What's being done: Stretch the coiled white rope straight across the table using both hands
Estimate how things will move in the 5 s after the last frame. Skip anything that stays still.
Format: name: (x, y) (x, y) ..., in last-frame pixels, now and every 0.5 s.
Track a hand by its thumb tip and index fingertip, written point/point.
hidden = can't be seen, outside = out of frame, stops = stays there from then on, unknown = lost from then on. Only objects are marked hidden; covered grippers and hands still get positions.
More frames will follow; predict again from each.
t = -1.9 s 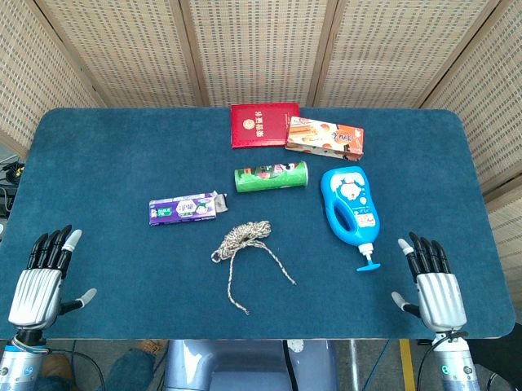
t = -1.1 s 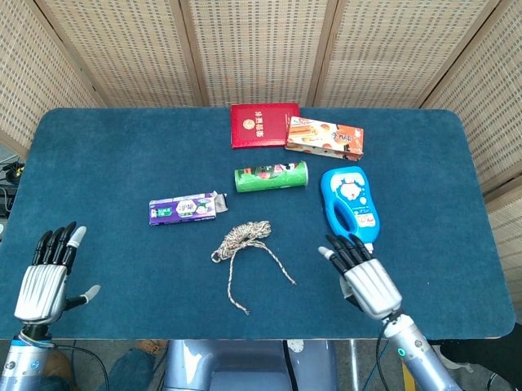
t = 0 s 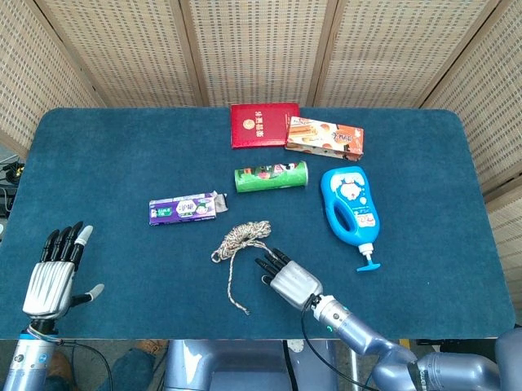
left robot hand: (102, 286)/(91, 227) (103, 287)/(91, 228) (103, 287)/(93, 229) (104, 288)/(93, 229) (104, 288)/(92, 229) (102, 288)/(91, 229) (102, 288)/(91, 229) (102, 288)/(91, 229) (102, 287)/(92, 229) (110, 285)/(106, 228) (157, 289)/(170, 252)
right robot hand: (274, 287)/(264, 279) (284, 281)/(277, 277) (302, 271)/(296, 265) (311, 264)/(300, 251) (302, 267)/(294, 249) (297, 265)/(293, 252) (299, 263)/(296, 252) (302, 262)/(299, 253) stops

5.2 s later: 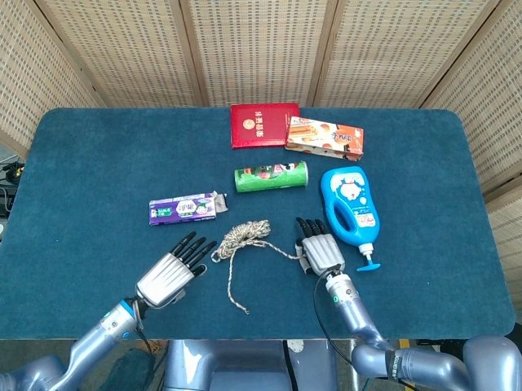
coiled white rope: (245, 240) (245, 240) (245, 240) (245, 240) (245, 240) (245, 240) (245, 240) (244, 239) (239, 243) (237, 243) (232, 239)
left robot hand: (183, 293)/(204, 268) (217, 293)/(232, 278) (224, 298)/(244, 283) (229, 300)/(248, 285) (234, 298)/(248, 288) (236, 297)/(245, 291) (231, 293)/(238, 289) (202, 278)/(210, 270) (150, 248)/(154, 243) (119, 232)/(119, 227) (104, 233)/(105, 228)
right robot hand: (301, 258)/(299, 254) (299, 258)/(296, 254) (299, 258)/(297, 254) (299, 258)/(296, 254) (299, 258)/(296, 254) (299, 258)/(296, 254) (299, 258)/(297, 254) (303, 257)/(300, 253) (314, 248)/(312, 243) (333, 236)/(331, 232) (346, 234)/(344, 229)

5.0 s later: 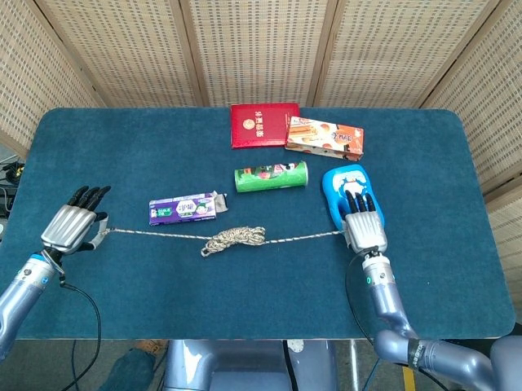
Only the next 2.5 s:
left robot hand: (104, 233)/(105, 228) (99, 230)/(98, 225) (95, 234)/(96, 219) (93, 245)/(96, 188) (77, 257)/(62, 195) (69, 278)/(42, 217)
right robot hand: (346, 234)/(344, 229) (345, 232)/(343, 227) (348, 233)/(346, 218) (344, 243)/(341, 192) (357, 259)/(357, 203) (368, 278)/(372, 222)

